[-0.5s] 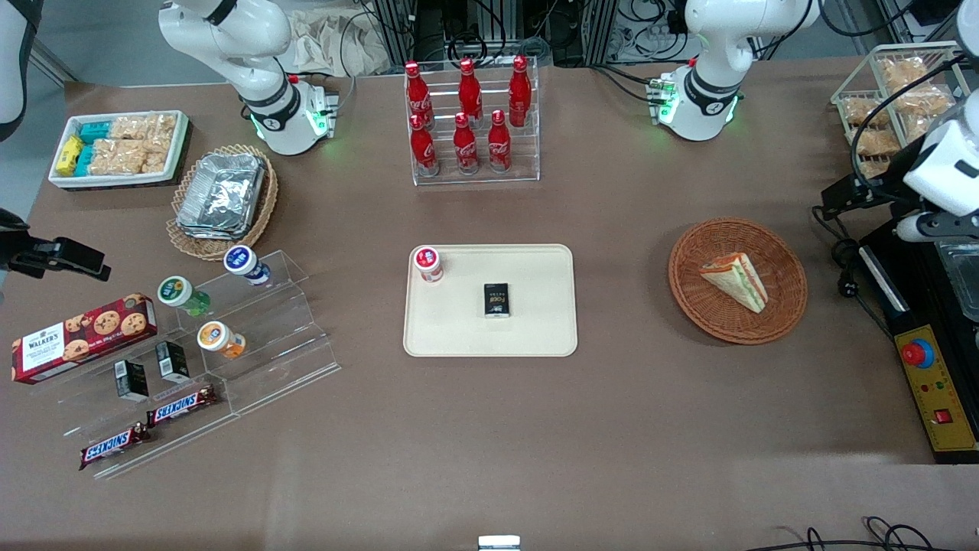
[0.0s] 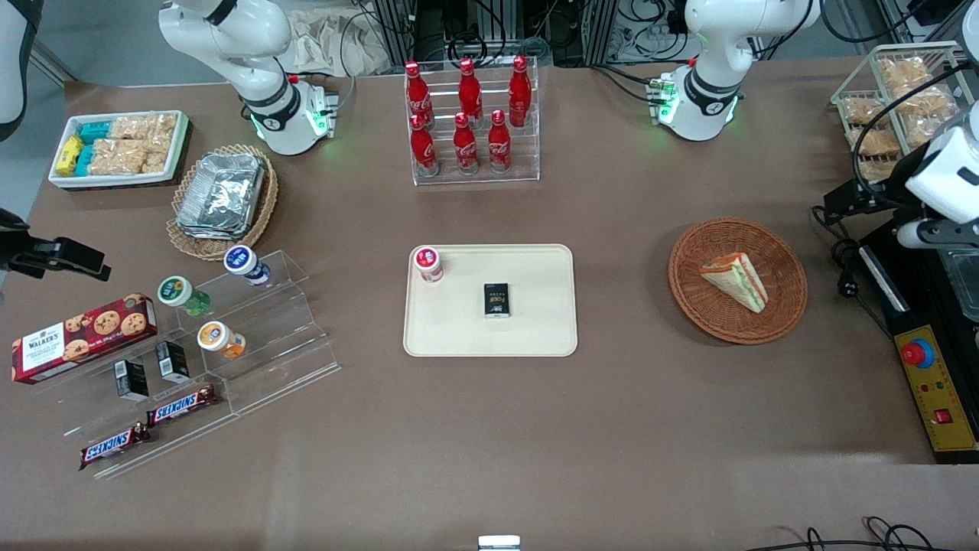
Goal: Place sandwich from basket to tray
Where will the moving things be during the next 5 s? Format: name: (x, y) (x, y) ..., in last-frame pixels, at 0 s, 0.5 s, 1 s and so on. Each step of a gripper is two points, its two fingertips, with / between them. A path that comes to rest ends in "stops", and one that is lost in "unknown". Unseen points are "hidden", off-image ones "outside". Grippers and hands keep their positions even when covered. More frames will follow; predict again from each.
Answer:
wrapped triangular sandwich: (736, 280) (736, 280) (736, 280) (736, 280) (736, 280) (751, 279) (791, 249) (721, 238) (597, 255) (556, 283) (554, 289)
gripper: (827, 220)/(888, 219) (781, 259)/(823, 240) (756, 272)/(786, 247) (737, 289)/(759, 260) (721, 290)/(737, 270) (737, 281)/(746, 272) (778, 243)/(788, 237) (707, 222)/(721, 219) (584, 231)/(597, 231) (549, 267)/(560, 269) (549, 282)/(559, 283)

